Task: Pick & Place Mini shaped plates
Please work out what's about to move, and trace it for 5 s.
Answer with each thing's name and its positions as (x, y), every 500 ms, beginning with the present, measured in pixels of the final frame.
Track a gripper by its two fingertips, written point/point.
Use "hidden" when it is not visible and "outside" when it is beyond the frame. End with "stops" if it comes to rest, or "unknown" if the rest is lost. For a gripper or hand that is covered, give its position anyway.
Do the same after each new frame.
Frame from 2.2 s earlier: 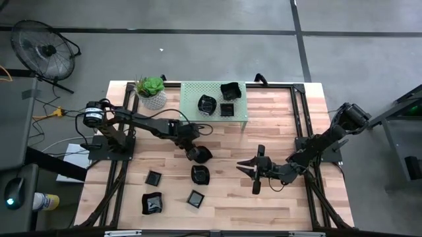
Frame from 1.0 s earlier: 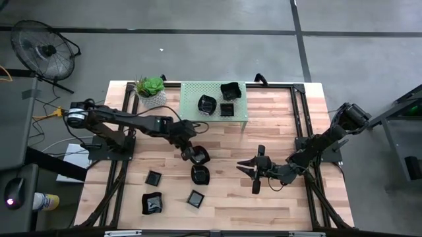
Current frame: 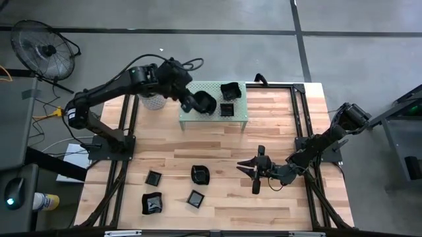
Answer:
black leaf-shaped mini plate: (204, 101) (209, 95) (207, 90) (206, 91) (206, 94) (206, 96) (206, 95) (206, 95) (207, 97) (208, 99) (211, 99)
robot's left gripper: (193, 95)/(193, 95) (197, 95)/(197, 95) (198, 96)/(198, 96) (195, 98)/(195, 98) (198, 102)/(198, 102) (201, 106)/(201, 106) (203, 105)/(203, 105) (202, 106)/(202, 106) (202, 107)/(202, 107) (204, 108)/(204, 108) (205, 107)/(206, 106)
robot's right gripper: (236, 167)/(237, 164) (237, 165)/(238, 162) (237, 163)/(238, 160) stops

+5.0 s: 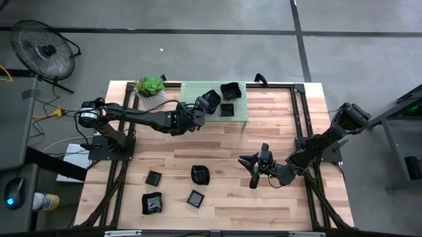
robot's left gripper: (205, 107)/(206, 106) (201, 103)/(202, 101) (197, 101)/(199, 100) (196, 95)/(198, 96) (190, 98)/(191, 100) (180, 114)/(180, 117) (168, 125)/(168, 128) stops
robot's right gripper: (238, 160)/(239, 158) (238, 161)/(239, 159) (238, 161)/(239, 158) (237, 159)/(238, 156) (221, 137)/(223, 134) (221, 113)/(222, 110) (217, 106)/(218, 103) (216, 104)/(217, 101) (208, 114)/(209, 111) (203, 116)/(203, 113) (201, 115)/(201, 111)

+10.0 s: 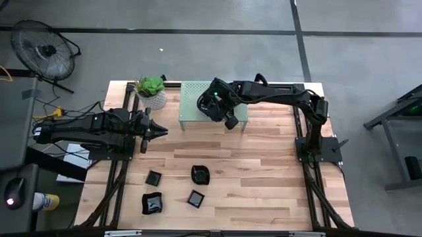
robot's right gripper: (210, 115)/(210, 115) (209, 115)/(209, 115) (209, 115)/(209, 115) (207, 112)/(205, 110) (207, 106)/(206, 103) (206, 131)/(207, 129) (198, 163)/(199, 161) (206, 168)/(207, 166) (208, 169)/(213, 164) stops

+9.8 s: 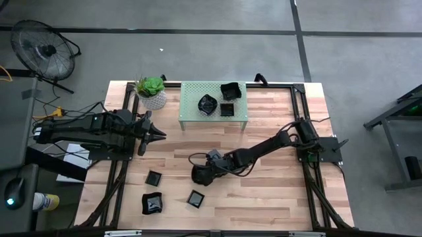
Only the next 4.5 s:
black leaf-shaped mini plate: (200, 175) (200, 178) (200, 176) (197, 163) (201, 132) (206, 104) (208, 96) (208, 98) stops
robot's right gripper: (205, 173)/(208, 171) (206, 172)/(207, 172) (205, 169)/(205, 169) (203, 157)/(203, 157) (208, 129)/(208, 129) (216, 98)/(216, 98) (217, 97)/(217, 97) (217, 99)/(217, 99) (216, 101)/(216, 101) (217, 103)/(217, 103)

